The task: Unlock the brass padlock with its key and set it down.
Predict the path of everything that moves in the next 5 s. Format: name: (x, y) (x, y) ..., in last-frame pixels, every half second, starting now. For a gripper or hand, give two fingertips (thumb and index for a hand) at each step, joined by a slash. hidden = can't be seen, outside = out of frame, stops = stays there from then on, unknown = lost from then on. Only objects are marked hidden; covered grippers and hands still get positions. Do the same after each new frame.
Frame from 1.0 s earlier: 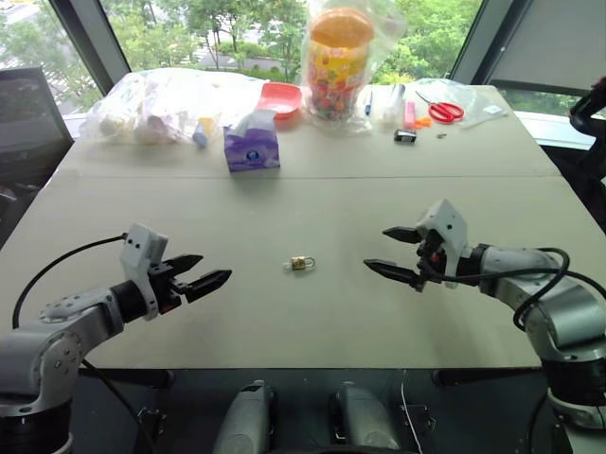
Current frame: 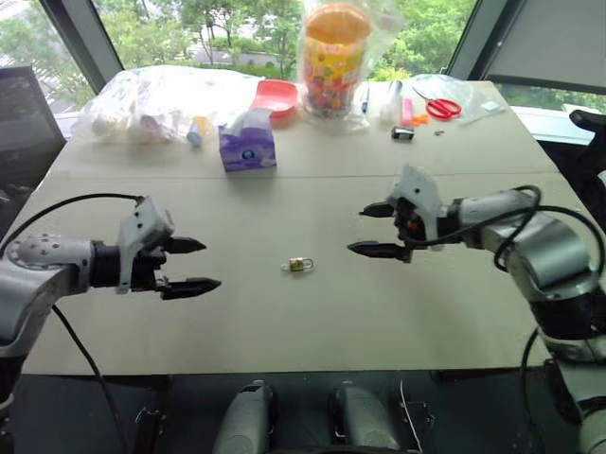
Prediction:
brass padlock: (301, 264) (301, 264) (301, 264) (298, 265) (297, 266) (300, 250) (309, 218) (311, 205) (312, 206) (313, 209) (314, 216)
small silver key: (286, 267) (286, 267) (286, 267) (282, 266) (281, 267) (285, 250) (293, 218) (294, 204) (295, 205) (296, 208) (298, 214)
left gripper: (206, 247)/(222, 283) (204, 265)/(216, 301) (204, 263)/(218, 297) (209, 257)/(223, 289) (215, 259)/(228, 291) (227, 242)/(242, 268) (259, 207)/(274, 224) (287, 199)/(297, 213) (294, 203)/(299, 209) (300, 206)/(300, 210) (303, 212)/(303, 216)
right gripper: (359, 213)/(347, 247) (311, 236)/(305, 269) (305, 247)/(301, 277) (299, 257)/(294, 272) (297, 253)/(294, 276) (296, 242)/(295, 257) (303, 211)/(303, 225) (306, 197)/(304, 213) (307, 198)/(305, 214) (308, 201)/(305, 217) (310, 207)/(307, 223)
human hand on the left: outside outside (589, 103)/(603, 76) (540, 116)/(556, 91) (537, 113)/(550, 88) (539, 113)/(548, 90) (541, 113)/(547, 94) (545, 119)/(546, 105) (551, 150)/(546, 142) (547, 154)/(539, 146) (529, 133)/(520, 118)

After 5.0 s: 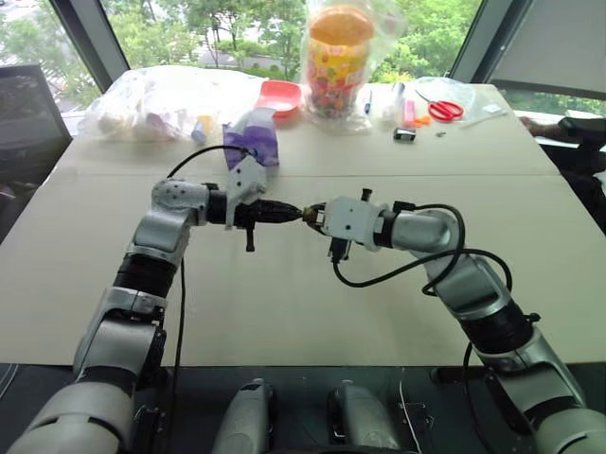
brass padlock: (314, 216) (314, 210) (313, 202) (309, 205) (298, 198) (296, 199) (296, 206) (295, 214) (296, 215) (294, 225) (313, 241)
left gripper: (303, 212)/(303, 216) (307, 205)/(309, 209) (312, 196)/(314, 201) (310, 200)/(312, 205) (296, 191)/(297, 196) (295, 192)/(296, 196) (294, 199)/(295, 204) (294, 206)/(294, 210) (295, 207)/(296, 211) (297, 214)/(297, 218) (316, 230)/(317, 233)
right gripper: (310, 207)/(307, 223) (310, 201)/(306, 218) (310, 194)/(306, 212) (314, 181)/(304, 219) (342, 155)/(313, 176) (343, 165)/(310, 187) (339, 176)/(308, 202) (360, 160)/(326, 184) (337, 182)/(308, 209) (331, 193)/(305, 223) (372, 214)/(347, 246)
human hand on the left: (529, 133)/(520, 118) (558, 137)/(547, 146) (583, 170)/(577, 187) (579, 163)/(559, 171) (595, 176)/(592, 191) (599, 172)/(576, 179) (587, 166)/(556, 162) (594, 169)/(559, 166) (593, 181)/(561, 175) (586, 178)/(561, 178) (578, 178)/(561, 172)
human hand on the right: outside outside outside (604, 197)/(587, 201) outside (604, 190)/(593, 195) (602, 191)/(577, 186) (603, 193)/(574, 185) (604, 205)/(585, 207) (604, 215)/(591, 216) outside

